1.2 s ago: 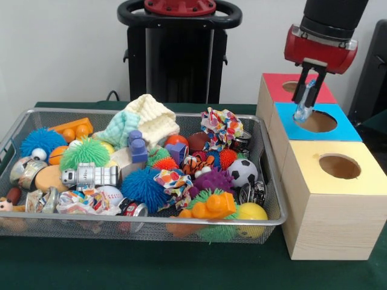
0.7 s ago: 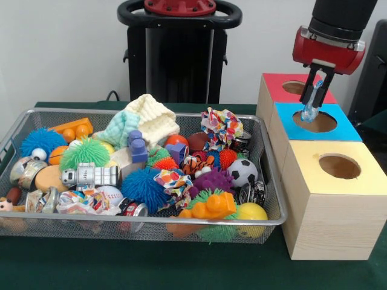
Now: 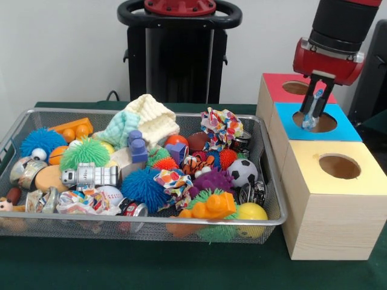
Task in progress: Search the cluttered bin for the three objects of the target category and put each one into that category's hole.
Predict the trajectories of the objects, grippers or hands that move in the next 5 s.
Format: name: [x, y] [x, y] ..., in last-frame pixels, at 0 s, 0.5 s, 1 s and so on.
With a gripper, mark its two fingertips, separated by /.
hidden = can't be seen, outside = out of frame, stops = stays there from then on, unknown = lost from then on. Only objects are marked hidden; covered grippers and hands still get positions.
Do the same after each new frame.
crushed clear plastic bottle: [313, 112] [315, 113] [315, 113] [315, 112] [311, 112] [311, 111] [316, 113] [322, 119] stops
gripper: [306, 113]/[305, 113] [310, 116]/[308, 116] [309, 116]/[307, 115] [315, 122]/[291, 116] [306, 124]/[284, 118] [306, 124]/[284, 117] [314, 115]/[291, 109] [314, 96]/[289, 90] [324, 84]/[297, 79] [328, 83]/[304, 79] [319, 81]/[319, 81]

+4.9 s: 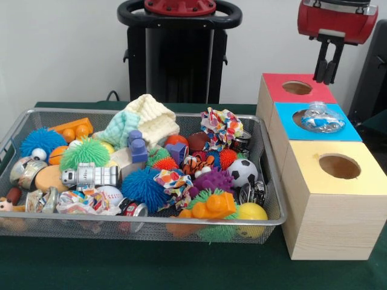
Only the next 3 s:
gripper: [318, 81]/[318, 81] [320, 83]/[320, 83] [310, 96]/[310, 96] [303, 103]/[303, 103] [301, 104]/[301, 104] [302, 105]/[302, 105] [301, 110]/[301, 110]

